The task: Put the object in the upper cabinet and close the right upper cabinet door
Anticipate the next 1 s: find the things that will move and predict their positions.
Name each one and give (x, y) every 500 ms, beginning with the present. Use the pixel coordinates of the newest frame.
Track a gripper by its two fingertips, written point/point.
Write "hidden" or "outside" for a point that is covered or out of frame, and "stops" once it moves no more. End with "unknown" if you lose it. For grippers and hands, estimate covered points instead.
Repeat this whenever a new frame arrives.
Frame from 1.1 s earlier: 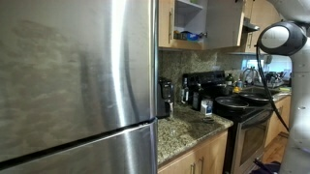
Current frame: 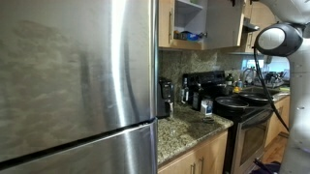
gripper: (251, 3)/(235, 5) (243, 7)/(227, 9) (236, 9)/(220, 10)

